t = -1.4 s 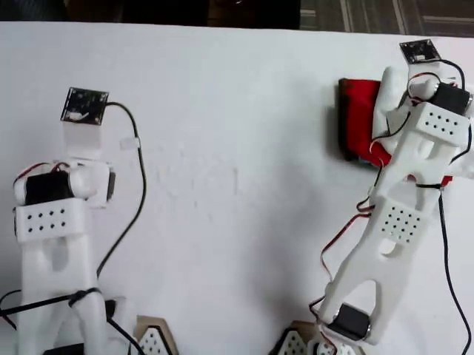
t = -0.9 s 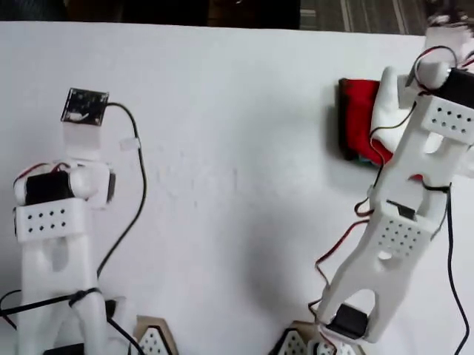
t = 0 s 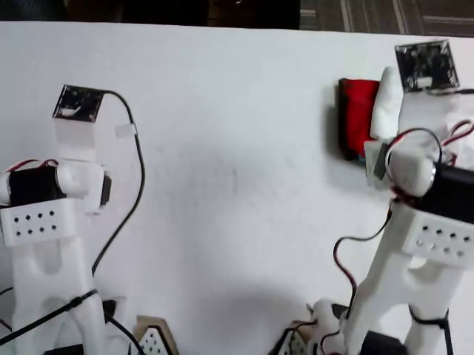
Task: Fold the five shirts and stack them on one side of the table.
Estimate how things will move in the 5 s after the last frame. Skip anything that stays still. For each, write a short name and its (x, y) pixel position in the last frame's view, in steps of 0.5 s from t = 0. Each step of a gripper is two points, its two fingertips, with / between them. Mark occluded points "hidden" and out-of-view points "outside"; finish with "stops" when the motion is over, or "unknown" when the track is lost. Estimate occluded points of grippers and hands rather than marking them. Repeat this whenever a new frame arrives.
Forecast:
left gripper: (101, 189)/(88, 187) (88, 200)/(75, 200) (107, 218)/(94, 218) (122, 238)/(111, 237) (130, 250)/(119, 248) (132, 254)/(121, 253) (133, 260)/(122, 258) stops
right gripper: (375, 160)/(398, 158) (364, 203)/(386, 201) (346, 227)/(363, 225) (335, 247)/(348, 246) (333, 260)/(345, 258) (331, 263)/(342, 262) stops

